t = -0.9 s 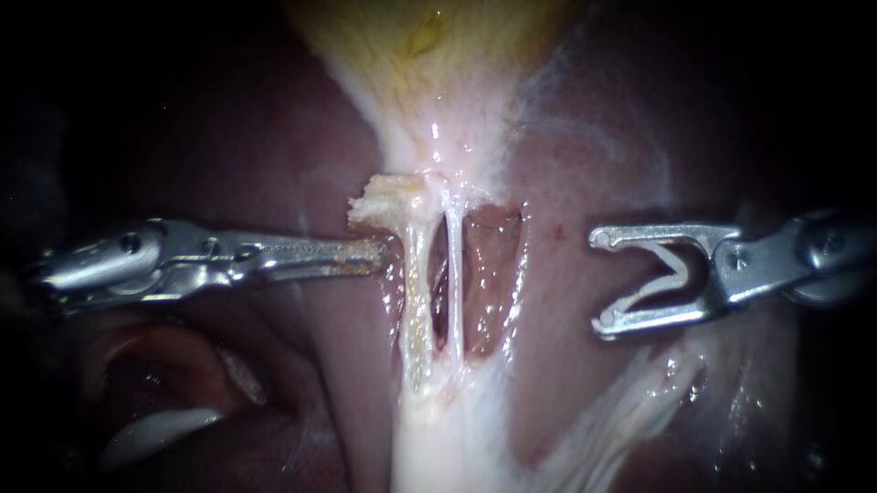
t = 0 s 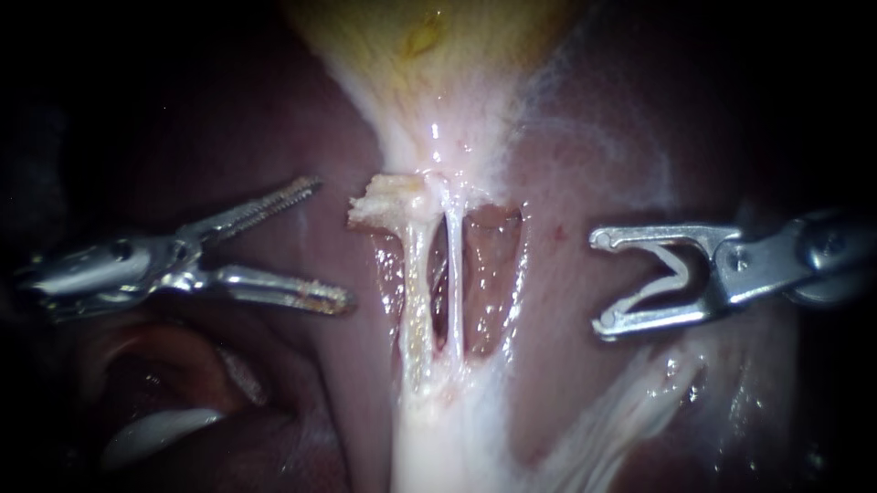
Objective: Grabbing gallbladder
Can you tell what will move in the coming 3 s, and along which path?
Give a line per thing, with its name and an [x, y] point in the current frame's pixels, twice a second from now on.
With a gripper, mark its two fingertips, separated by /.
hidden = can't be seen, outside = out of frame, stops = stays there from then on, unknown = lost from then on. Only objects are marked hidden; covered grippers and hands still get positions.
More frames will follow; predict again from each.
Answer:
left gripper: [317, 182]/[351, 303] [336, 164]/[369, 293] [366, 157]/[399, 283] [388, 175]/[412, 244] [398, 201]/[402, 215] [374, 198]/[379, 210] [338, 179]/[343, 192]

